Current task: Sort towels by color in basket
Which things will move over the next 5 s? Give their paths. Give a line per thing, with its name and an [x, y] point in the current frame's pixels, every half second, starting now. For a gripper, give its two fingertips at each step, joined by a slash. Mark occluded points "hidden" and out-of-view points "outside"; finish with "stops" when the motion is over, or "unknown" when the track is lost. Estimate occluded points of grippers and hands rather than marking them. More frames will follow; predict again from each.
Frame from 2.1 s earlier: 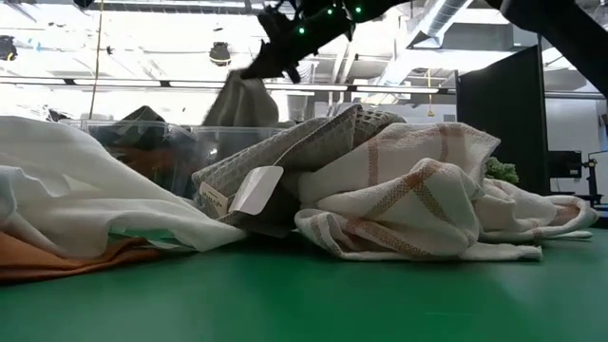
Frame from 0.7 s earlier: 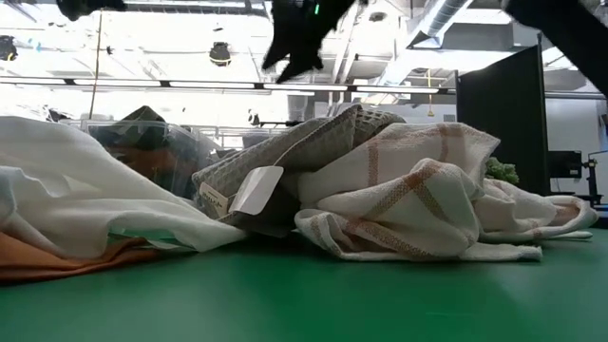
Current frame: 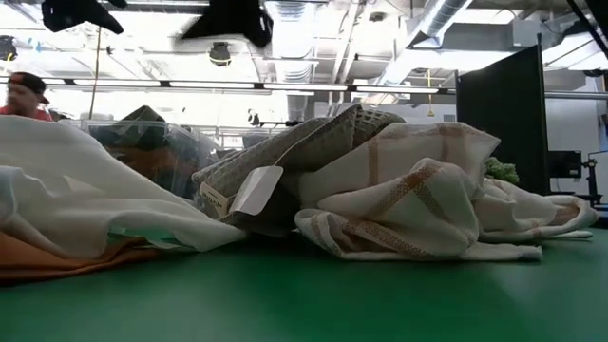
white towel: [81, 193] [81, 197] [85, 124] [157, 116] [249, 90] [273, 86] [246, 120] [248, 152] [251, 151] [251, 146] [244, 164]
robot's left gripper: [122, 24]/[125, 2] outside outside outside outside outside stops
robot's right gripper: outside/[179, 48] [71, 201]/[114, 205] [108, 116]/[110, 117] outside outside outside [242, 67]/[242, 68] [272, 146]/[273, 146] [259, 115]/[267, 119] [253, 94]/[265, 98] [239, 175]/[241, 168]

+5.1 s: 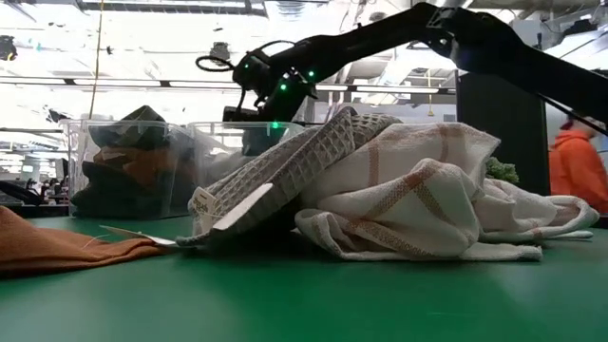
grey waffle towel: [290, 174] [290, 174] [290, 174] [290, 174] [290, 174] [290, 174] [290, 174] [287, 180] [256, 153] [207, 103] [233, 78]
cream plaid towel: [429, 198] [429, 198] [429, 198] [429, 198] [429, 198] [429, 198] [429, 198] [429, 198] [422, 198] [410, 197] [408, 197]
robot's right gripper: [239, 180]/[241, 174] [251, 117]/[254, 115] [262, 144]/[265, 142] [256, 163]/[259, 160] [271, 68]/[276, 70] [288, 44]/[301, 65] [343, 42]/[357, 64] [372, 100]/[375, 116] [359, 171]/[359, 171] outside outside

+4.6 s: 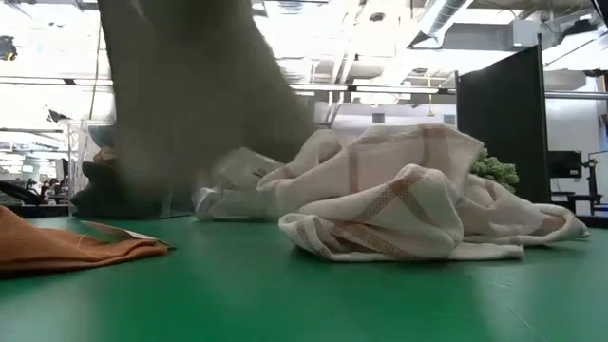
grey waffle towel: [198, 93] [241, 74] [284, 87] [249, 96] [252, 117] [253, 132] [251, 144] [249, 157] [250, 154] stops
robot's left gripper: outside outside outside outside outside outside outside outside outside outside [105, 6]/outside
robot's right gripper: outside outside [301, 21]/[301, 21] [254, 26]/[254, 27] [267, 84]/[268, 84] [251, 112]/[253, 114] [265, 85]/[274, 100] [232, 143]/[242, 148] [238, 102]/[245, 107] [258, 55]/[267, 72] [387, 155]/[382, 170]

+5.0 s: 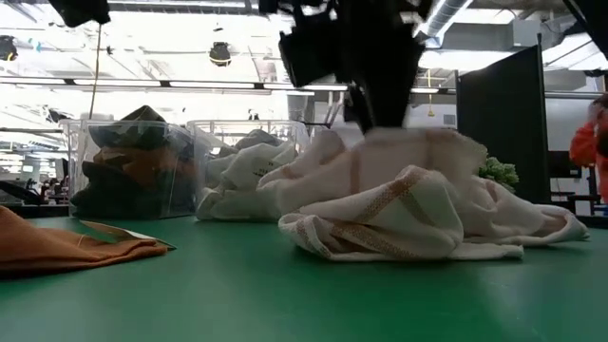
grey waffle towel: [250, 152] [250, 152] hidden [250, 152] [250, 153] [250, 154] [250, 154] [248, 158] [247, 162] stops
cream plaid towel: [408, 199] [399, 209] [226, 123] [268, 59] [304, 78] [291, 88] [278, 99] [266, 119] [261, 133] stops
robot's left gripper: [105, 6]/outside outside outside outside outside stops
robot's right gripper: [387, 155]/[382, 170] [355, 243]/[356, 242] [231, 4]/[232, 6] outside outside [289, 81]/[290, 82] [277, 42]/[278, 43] [260, 114]/[261, 115] [247, 144]/[249, 146] [268, 82]/[278, 94] [226, 123]/[239, 131]

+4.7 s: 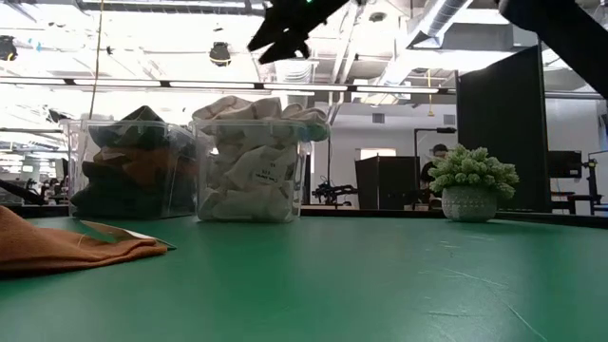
light grey towel: [239, 196] [243, 197] [246, 198] [251, 200] [256, 200] [257, 200] stops
white towel: [252, 173] [255, 174] [257, 176] [263, 178] [269, 180] stops
grey waffle towel: [247, 163] [249, 165] [251, 166] [255, 169] [260, 170] stops
cream plaid towel: [259, 125] [263, 130] [266, 134] [270, 141] [273, 141] [274, 139] [272, 139] [270, 140] [267, 143] stops
clear plastic bin: [249, 171] [251, 171] [253, 170] [257, 170] [262, 170] [263, 170] stops
robot's right gripper: [250, 52]/[261, 65] [244, 177]/[255, 180] [246, 94]/[257, 101] [232, 160]/[243, 161] [241, 132]/[250, 134] [309, 99]/[313, 106] [319, 131]/[319, 132] [276, 87]/[276, 87] [248, 184]/[249, 184] [266, 128]/[269, 132] [244, 116]/[252, 120]

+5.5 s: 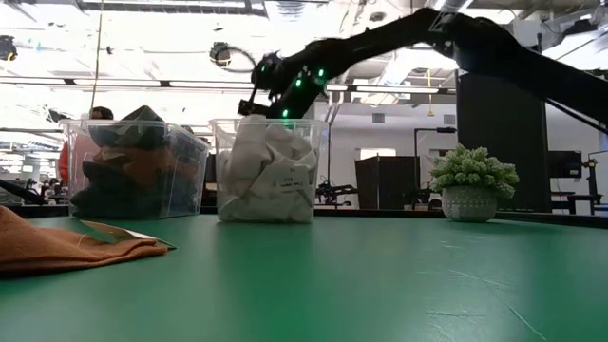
orange towel: [55, 246] [55, 246] [55, 246] [55, 246] [55, 246] [55, 246] [62, 231] [93, 168] [157, 36] [138, 46] [127, 47]
robot's left gripper: outside outside outside outside outside outside outside [7, 54]/[7, 53] outside outside [121, 3]/[121, 3]
robot's right gripper: [247, 174]/[253, 172] [261, 112]/[267, 114] [258, 161]/[263, 161] [266, 105]/[272, 110] [290, 10]/[297, 23] outside outside outside outside outside/[263, 6] [237, 3]/[251, 20]

